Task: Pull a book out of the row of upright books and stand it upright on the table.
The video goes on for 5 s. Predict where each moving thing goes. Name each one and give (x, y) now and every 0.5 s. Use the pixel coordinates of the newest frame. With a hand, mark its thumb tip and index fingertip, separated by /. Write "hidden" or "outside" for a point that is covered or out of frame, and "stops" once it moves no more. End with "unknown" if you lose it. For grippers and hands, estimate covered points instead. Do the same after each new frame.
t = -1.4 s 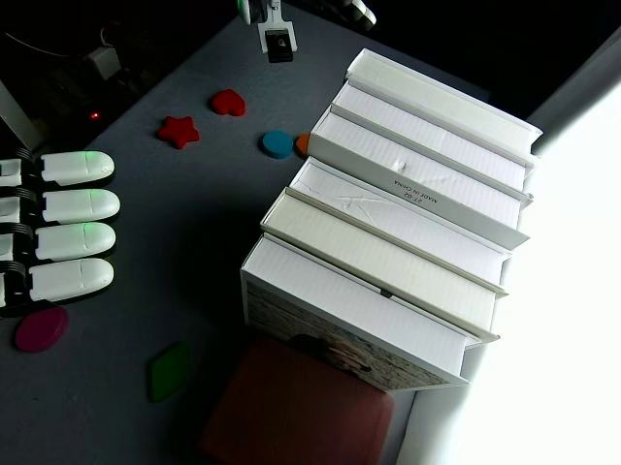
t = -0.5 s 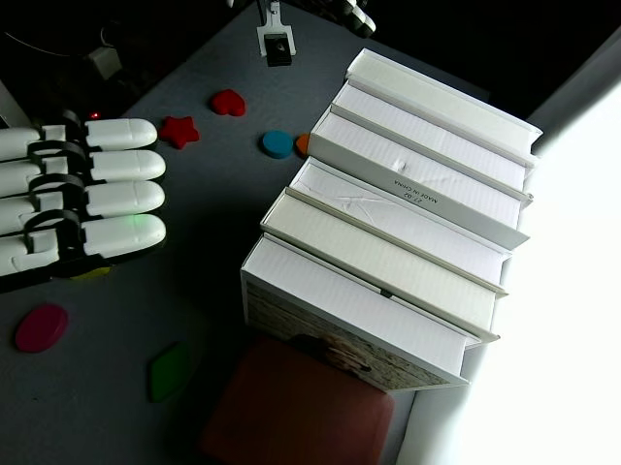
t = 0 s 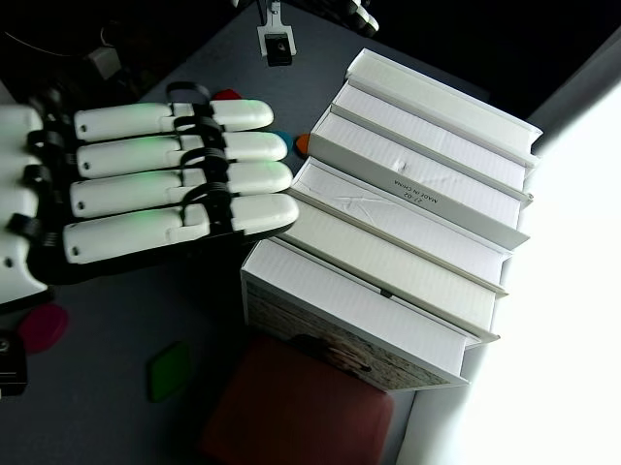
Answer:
white book with dark portrait cover: (376, 258) (376, 257) (375, 256) (363, 247) (324, 223) (288, 201) (277, 195) (279, 198) (276, 199) (273, 201) (263, 194)
left robot hand: (146, 232)/(298, 210) (164, 232)/(320, 215) (183, 231)/(341, 219) (171, 218)/(329, 203) (117, 201)/(264, 175) (87, 187)/(217, 150) (78, 179)/(204, 143) (116, 184)/(239, 116) (145, 188)/(259, 111) (174, 193)/(278, 107) (186, 188)/(265, 116)
right robot hand: (237, 7)/(372, 35) (238, 8)/(372, 36) (240, 9)/(372, 36) (242, 13)/(372, 37) (243, 14)/(371, 38) (243, 13)/(371, 38) (243, 10)/(372, 38) (243, 6)/(373, 39) (243, 12)/(371, 41) (244, 17)/(370, 43) (244, 17)/(370, 44)

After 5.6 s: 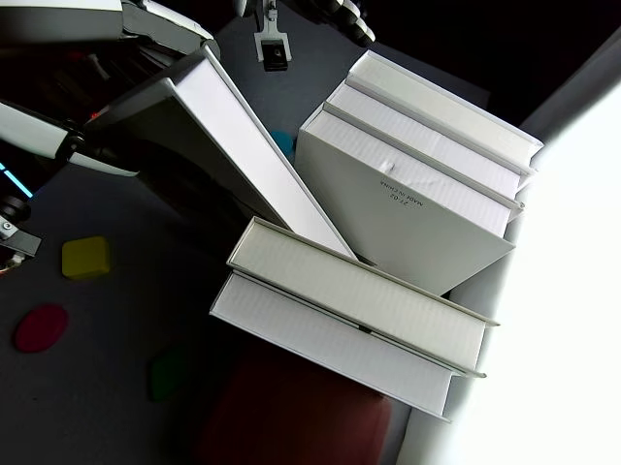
white book with dark portrait cover: (212, 172) (160, 161) (124, 162) (102, 157) (118, 163) (149, 164) (180, 165) (202, 155) (223, 146) (238, 136) (237, 134)
left robot hand: (139, 171)/(209, 97) (83, 147)/(146, 78) (47, 136)/(100, 83) (21, 114)/(68, 77) (52, 128)/(107, 95) (93, 121)/(150, 97) (134, 114)/(194, 99) (150, 99)/(237, 72) (166, 85)/(281, 46) (165, 63)/(315, 14) (114, 83)/(265, 30)
right robot hand: (242, 16)/(369, 45) (242, 14)/(369, 46) (244, 14)/(371, 45) (246, 14)/(373, 43) (238, 26)/(365, 58) (245, 33)/(367, 59) (251, 41)/(369, 59) (255, 41)/(371, 60) (259, 41)/(373, 62) (254, 33)/(373, 63) (248, 21)/(375, 47)

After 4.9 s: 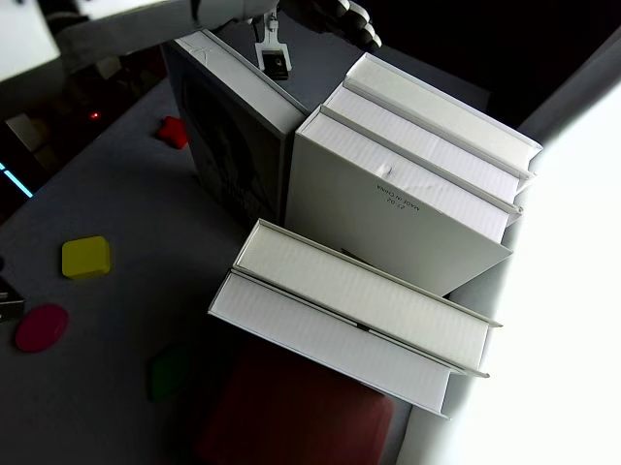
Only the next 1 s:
left robot hand: (126, 63)/(277, 5) (63, 165)/(218, 133) (11, 258)/(76, 240)
right robot hand: (247, 23)/(375, 50) (251, 11)/(376, 35) (244, 2)/(374, 15)

